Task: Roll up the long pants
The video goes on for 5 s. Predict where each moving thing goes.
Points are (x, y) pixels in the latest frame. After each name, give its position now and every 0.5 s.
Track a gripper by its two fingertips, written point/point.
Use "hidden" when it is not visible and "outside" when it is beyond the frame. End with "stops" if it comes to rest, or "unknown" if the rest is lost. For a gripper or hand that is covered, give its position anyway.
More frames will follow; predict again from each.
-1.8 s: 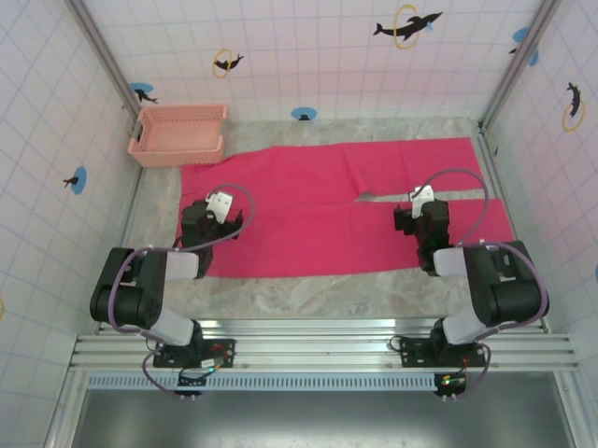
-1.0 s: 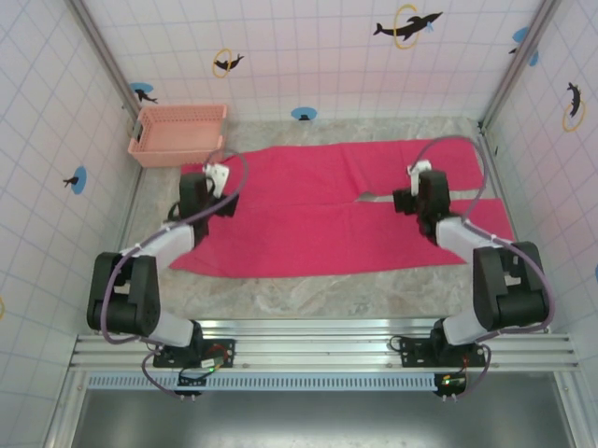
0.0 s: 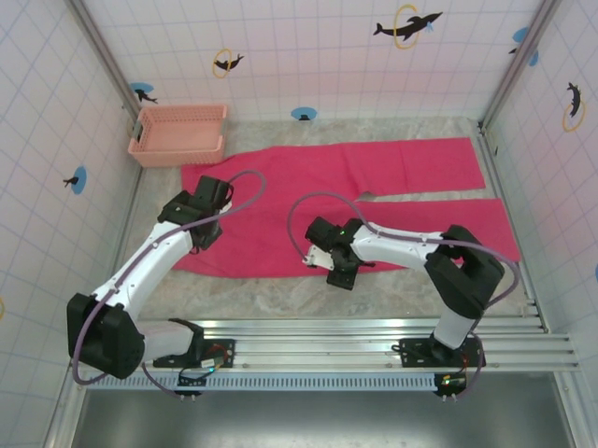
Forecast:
magenta long pants: (327, 210) (327, 210) (327, 210) (327, 210) (327, 210) (327, 208) (332, 205) (338, 201) (339, 197) (334, 188) (324, 179)
robot's left gripper: (177, 205)/(201, 230) (224, 222)/(236, 254) (244, 237)/(248, 270) (250, 250)/(250, 279) (252, 259)/(249, 288) (244, 260)/(245, 267) (238, 221)/(239, 221) (227, 198)/(228, 199) (225, 194)/(226, 195) (216, 182)/(216, 183) (228, 159)/(228, 160)
robot's right gripper: (341, 284)/(346, 264) (370, 257)/(386, 234) (403, 255)/(423, 234) (415, 253)/(436, 234) (421, 240)/(444, 222) (427, 238)/(451, 219) (415, 244)/(438, 225) (386, 271)/(401, 251) (396, 276)/(397, 275) (410, 225)/(410, 225) (422, 163)/(422, 163)

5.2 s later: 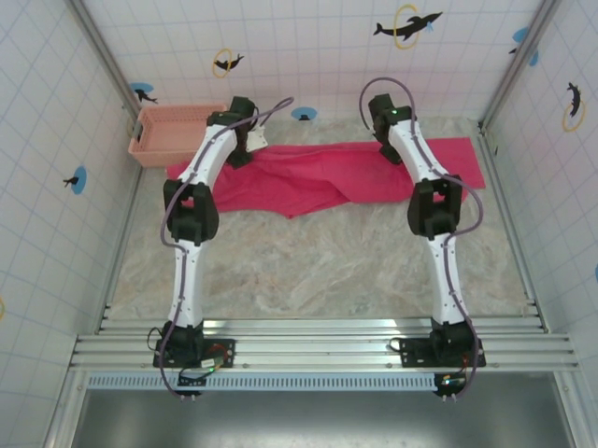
magenta long pants: (320, 176) (320, 176) (319, 177) (319, 177) (319, 177) (317, 182) (313, 189) (310, 196) (303, 210) stops
pink plastic basket: (179, 136) (179, 136) (175, 137) (172, 140) (171, 141) (171, 141) (171, 142) stops
robot's left gripper: (234, 158)/(235, 160) (232, 149)/(242, 169) (222, 144)/(235, 169) (204, 164)/(222, 187) (208, 165)/(228, 187) (216, 172)/(235, 193) (218, 178)/(239, 197) (186, 201)/(215, 211) (147, 227)/(178, 236) (147, 224)/(177, 235) (149, 221)/(178, 233)
robot's right gripper: (409, 152)/(409, 152) (401, 138)/(402, 138) (396, 126)/(417, 109) (476, 150)/(503, 151) (434, 174)/(453, 182) (435, 171)/(446, 177) (438, 174)/(443, 176) (429, 189)/(430, 189) (419, 226)/(425, 229) (425, 229)/(433, 233) (424, 218)/(433, 222)

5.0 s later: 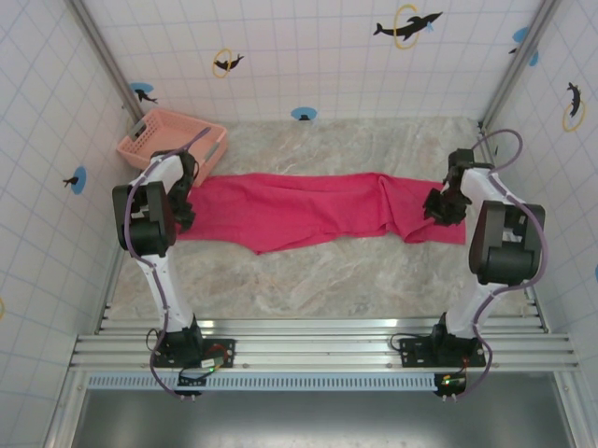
magenta long pants: (303, 210) (303, 210) (308, 210) (316, 209) (316, 211) (316, 211) (316, 211) (316, 211) (319, 212) stops
pink plastic basket: (171, 147) (171, 147) (172, 146) (179, 145) stops
robot's left gripper: (149, 221)/(178, 233) (149, 220)/(179, 231) (148, 214)/(178, 226) (148, 202)/(177, 216) (155, 202)/(182, 218) (160, 195)/(188, 211) (167, 196)/(194, 212) (167, 196)/(194, 212) (168, 197)/(195, 212) (168, 200)/(195, 214) (184, 208)/(211, 222)
robot's right gripper: (424, 218)/(433, 222) (422, 222)/(424, 224) (448, 207)/(448, 207) (483, 174)/(483, 174) (472, 181)/(493, 189) (469, 221)/(490, 232) (465, 223)/(472, 227) (473, 221)/(473, 221) (487, 227)/(487, 227) (473, 237)/(497, 246) (481, 241)/(501, 255)

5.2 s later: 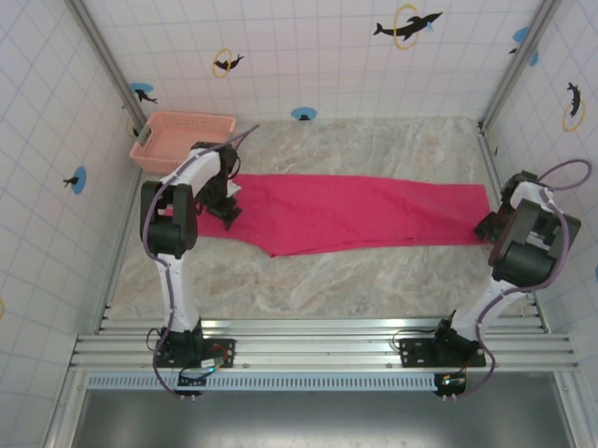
magenta long pants: (321, 213) (321, 211) (321, 211) (322, 211) (324, 210) (324, 210) (324, 209) (324, 208) (328, 206) (369, 214) (352, 216)
pink plastic basket: (183, 144) (183, 144) (183, 144) (184, 144) (185, 145) (185, 145) (185, 145) (185, 145) (187, 146) (197, 146) (197, 146)
robot's left gripper: (201, 216)/(227, 229) (224, 207)/(250, 218) (233, 207)/(259, 216) (239, 207)/(264, 216) (243, 207)/(269, 216) (244, 207)/(270, 216) (243, 209)/(269, 217) (256, 201)/(283, 207) (294, 211)/(322, 212) (352, 219)/(380, 216) (253, 178)/(281, 170)
robot's right gripper: (480, 241)/(499, 255) (480, 229)/(500, 244) (481, 229)/(495, 248) (485, 223)/(496, 242) (487, 217)/(499, 236) (490, 217)/(499, 237) (493, 220)/(495, 225) (491, 198)/(492, 200) (493, 159)/(494, 161) (470, 121)/(471, 123) (360, 118)/(362, 119)

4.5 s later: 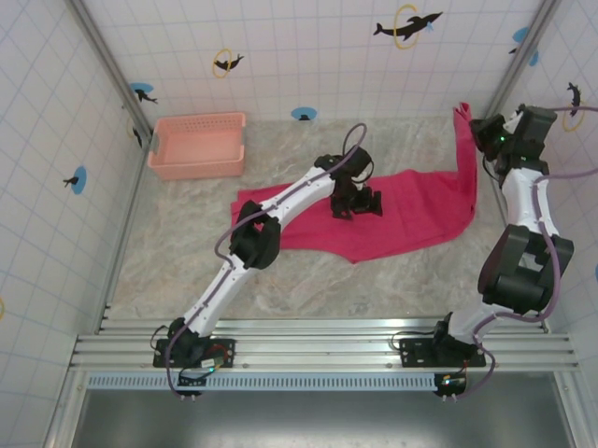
magenta long pants: (369, 214) (352, 216) (335, 218) (318, 220) (318, 221) (318, 221) (329, 220) (343, 219) (353, 219) (349, 221) (345, 224)
robot's left gripper: (351, 219)/(379, 216) (256, 179)/(285, 170) (196, 237)/(227, 228) (198, 239)/(228, 232) (199, 236)/(229, 229) (224, 248)/(253, 244) (225, 255)/(255, 253) (253, 227)/(282, 229) (271, 191)/(298, 188) (262, 177)/(289, 173) (210, 159)/(245, 170)
robot's right gripper: (471, 122)/(472, 124) (363, 117)/(364, 118) (271, 182)/(273, 183) (241, 222)/(249, 223) (291, 180)/(310, 184) (387, 181)/(407, 184) (382, 199)/(395, 200) (401, 206)/(403, 206) (386, 258)/(397, 262) (355, 235)/(378, 238) (351, 281)/(357, 258)

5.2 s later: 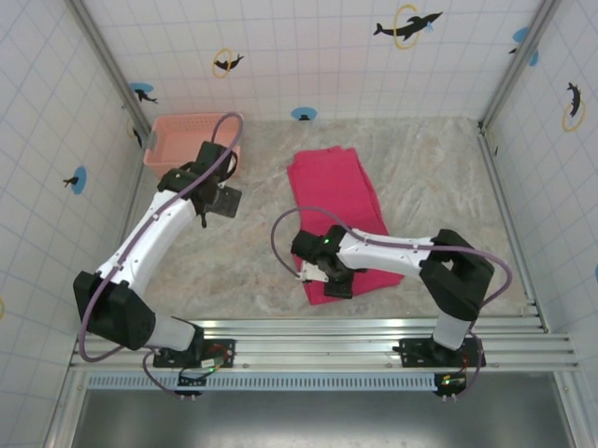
magenta long pants: (343, 225) (329, 217) (323, 213) (321, 212) (321, 211) (320, 211) (320, 211) (320, 208) (318, 205) (320, 199) (320, 198)
robot's left gripper: (194, 191)/(229, 201) (181, 207)/(217, 217) (185, 202)/(218, 216) (198, 193)/(229, 208) (201, 193)/(230, 210) (212, 193)/(238, 213) (212, 198)/(238, 218) (210, 198)/(236, 219) (215, 191)/(240, 213) (246, 201)/(266, 224) (260, 207)/(279, 228)
robot's right gripper: (342, 293)/(345, 271) (302, 283)/(305, 264) (327, 272)/(333, 248) (332, 287)/(334, 263) (327, 278)/(328, 272) (328, 276)/(333, 266) (339, 288)/(341, 271) (332, 277)/(333, 275) (324, 269)/(325, 268) (320, 253)/(321, 254) (320, 251)/(321, 252)

